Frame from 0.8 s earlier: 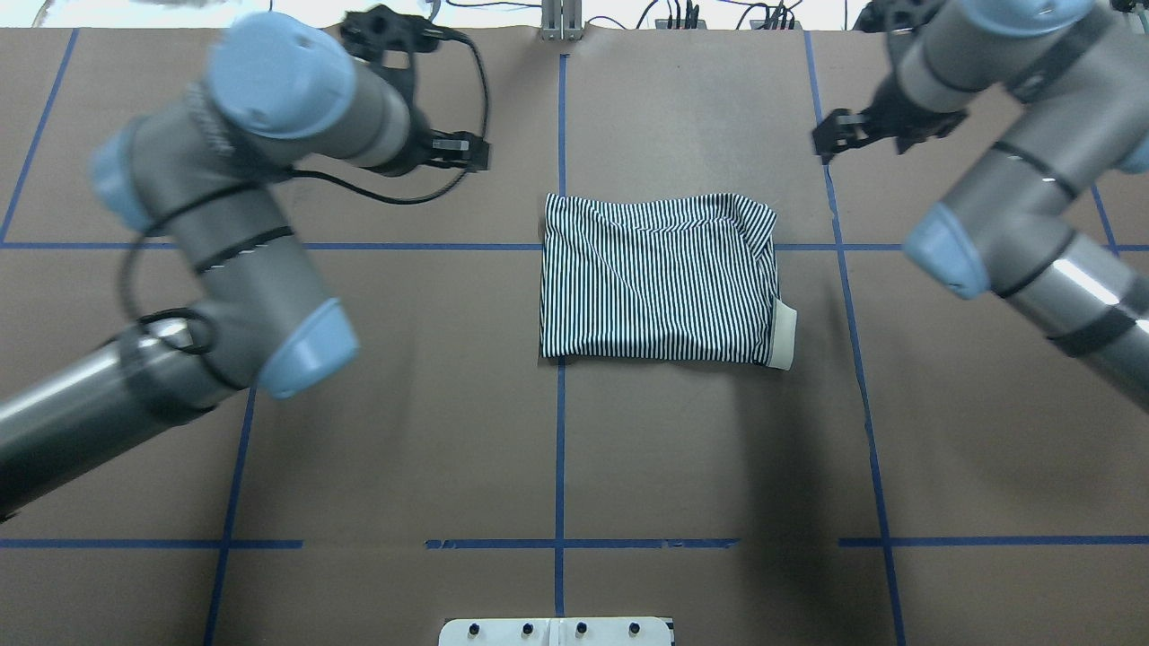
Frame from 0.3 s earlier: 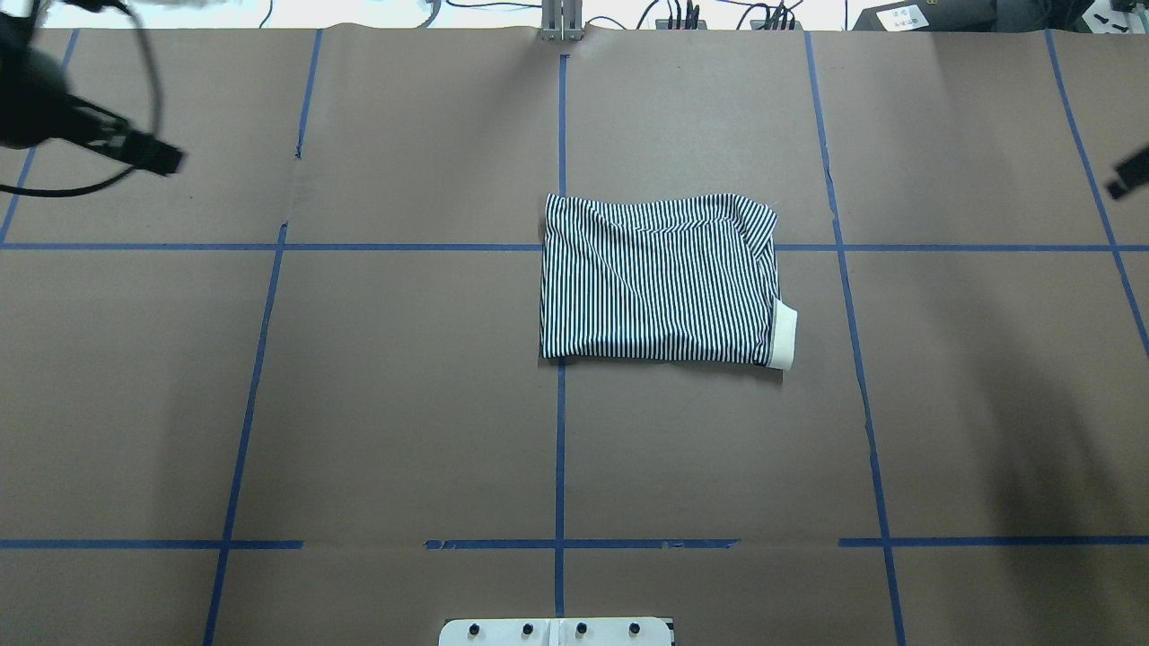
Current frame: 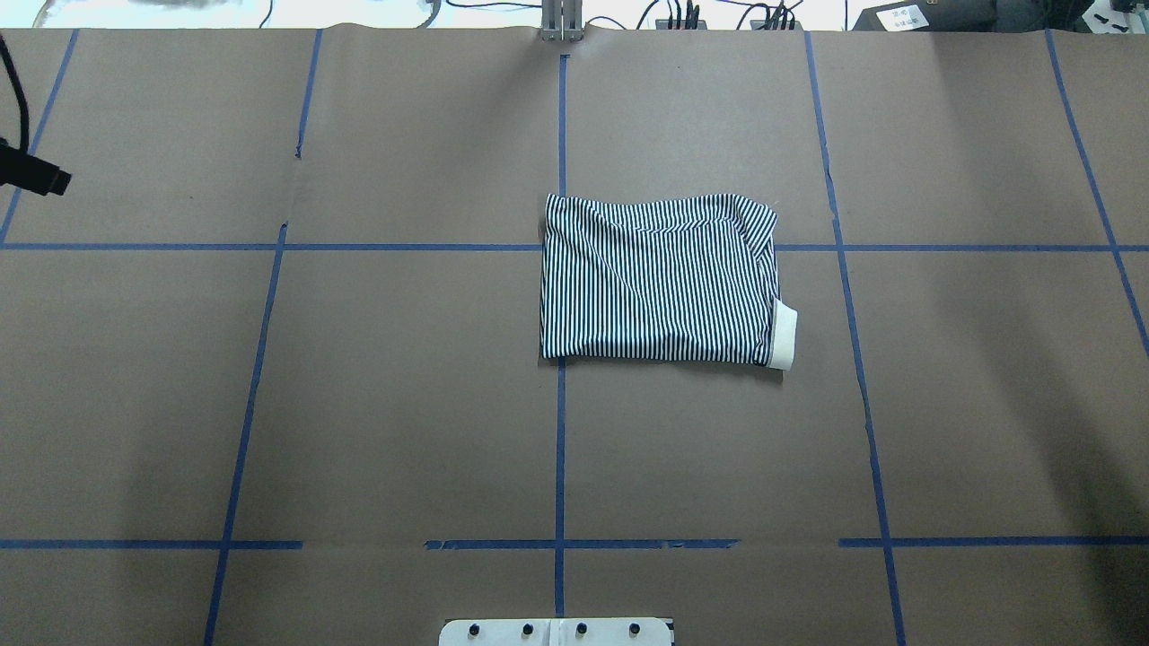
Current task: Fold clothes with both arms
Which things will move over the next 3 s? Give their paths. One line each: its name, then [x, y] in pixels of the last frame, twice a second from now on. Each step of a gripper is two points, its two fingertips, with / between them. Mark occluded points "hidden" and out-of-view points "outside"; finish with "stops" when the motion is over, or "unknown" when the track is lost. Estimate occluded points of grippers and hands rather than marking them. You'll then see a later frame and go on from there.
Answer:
robot's left gripper: outside/[66, 184] outside outside outside stops

